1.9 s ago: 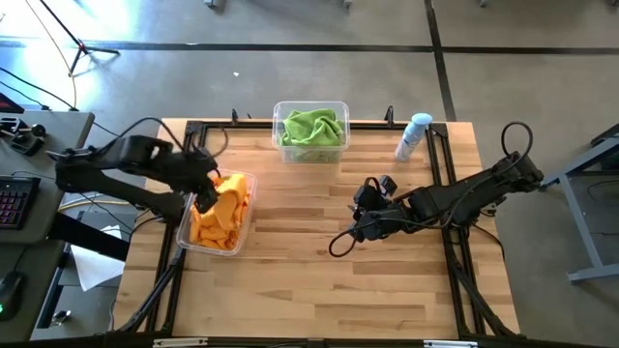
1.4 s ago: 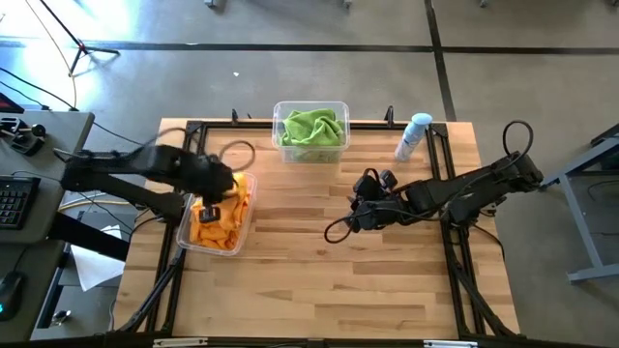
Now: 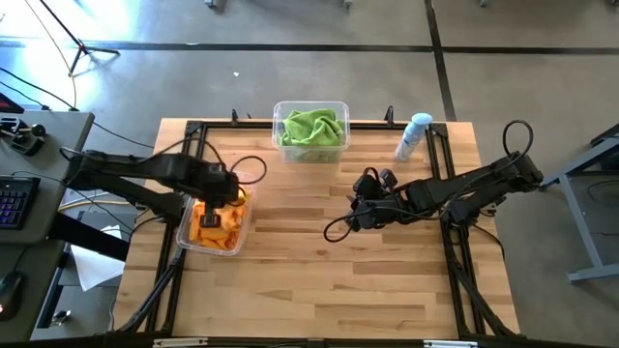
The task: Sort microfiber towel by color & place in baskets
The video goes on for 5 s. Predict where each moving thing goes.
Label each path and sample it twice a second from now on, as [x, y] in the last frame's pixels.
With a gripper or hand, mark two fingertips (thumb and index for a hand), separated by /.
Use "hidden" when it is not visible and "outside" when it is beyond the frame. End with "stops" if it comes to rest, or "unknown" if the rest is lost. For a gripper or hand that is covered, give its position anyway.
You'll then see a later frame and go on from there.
robot's left gripper: [226, 202]/[226, 202] [222, 196]/[222, 196] [224, 194]/[224, 201] [223, 180]/[225, 192] [226, 199]/[226, 200] [224, 195]/[225, 204] [218, 200]/[220, 212] [223, 190]/[225, 202] [257, 188]/[257, 189] [242, 191]/[242, 191] [232, 195]/[232, 195]

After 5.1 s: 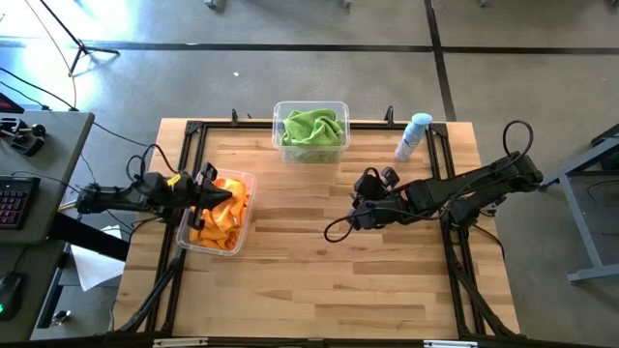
robot's left gripper: [232, 195]/[232, 195] [237, 202]/[237, 202] [240, 206]/[240, 206] stops
robot's right gripper: [350, 194]/[356, 187] [351, 194]/[357, 187] [351, 194]/[357, 187] [353, 192]/[359, 185] [361, 198]/[362, 197] [361, 217]/[361, 217] [379, 213]/[379, 213] [392, 206]/[392, 206] [393, 202]/[393, 202] stops

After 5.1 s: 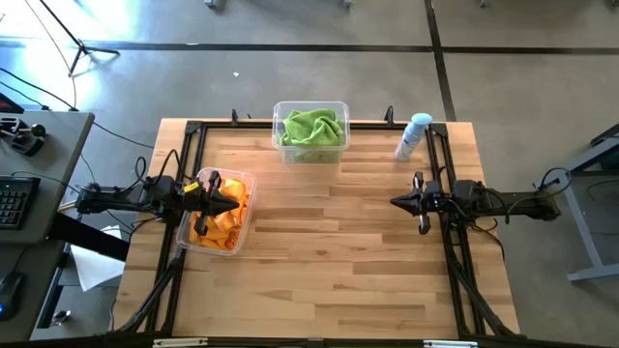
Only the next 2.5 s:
human hand: outside outside outside [0, 311]/[15, 296] [0, 307]/[12, 291] [0, 301]/[7, 284]

